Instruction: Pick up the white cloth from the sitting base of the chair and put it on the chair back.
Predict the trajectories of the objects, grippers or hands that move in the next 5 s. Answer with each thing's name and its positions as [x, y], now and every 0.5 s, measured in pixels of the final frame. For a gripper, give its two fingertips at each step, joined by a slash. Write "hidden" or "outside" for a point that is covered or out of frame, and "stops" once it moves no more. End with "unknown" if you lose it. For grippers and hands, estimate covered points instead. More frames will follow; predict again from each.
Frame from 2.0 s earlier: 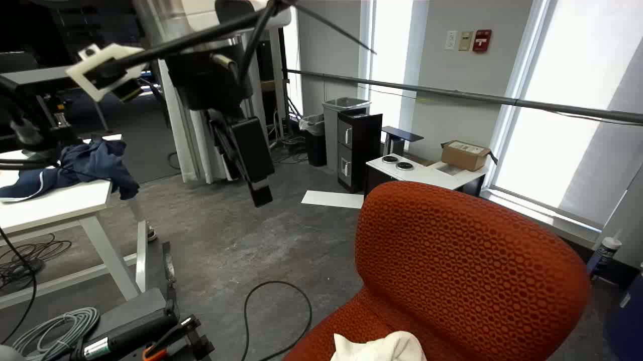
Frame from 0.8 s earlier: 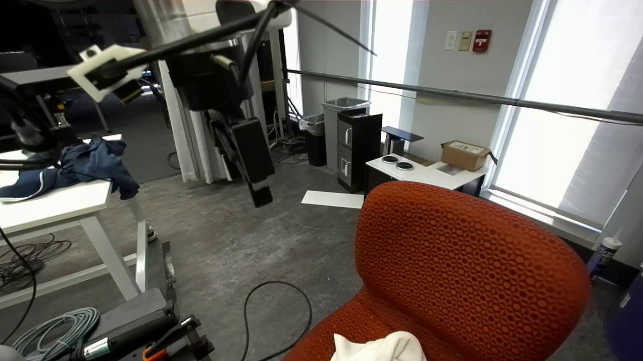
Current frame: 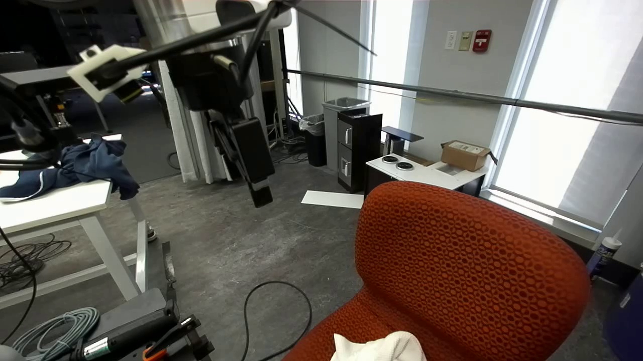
gripper: [263, 203]/[240, 178] [262, 210]/[240, 184] [296, 265]/[273, 229] [342, 349]/[316, 300] outside outside outside outside outside outside outside/[352, 356]

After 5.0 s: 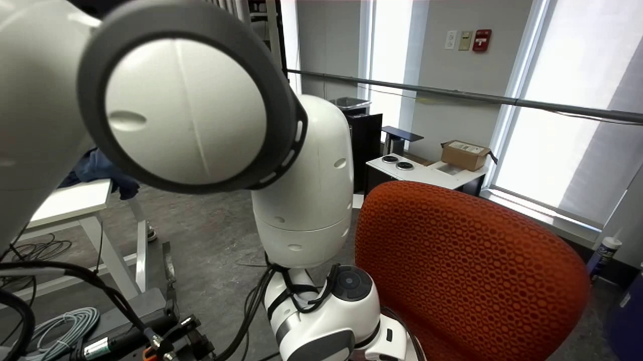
white cloth: [380, 355] hidden hidden hidden [395, 340] [400, 309] [408, 280] [408, 275] [408, 275] [409, 267] [411, 242]
gripper: outside/[352, 356] outside/[369, 351] outside [402, 354]/[401, 354] [423, 301]/[423, 301] [425, 258]/[425, 258] [425, 216]/[425, 216] [425, 210]/[425, 210] [425, 210]/[425, 210] [426, 210]/[425, 210] [429, 153]/[429, 153]

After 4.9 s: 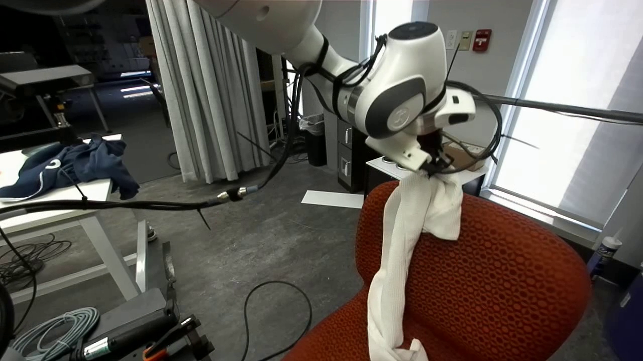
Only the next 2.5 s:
white cloth: [410, 251] [416, 220] [431, 224] [431, 241] stops
gripper: [428, 176]/[428, 176] [448, 119]/[448, 119] [489, 132]/[489, 132] [494, 175]/[494, 175] [495, 172]/[495, 172] [498, 177]/[489, 173]

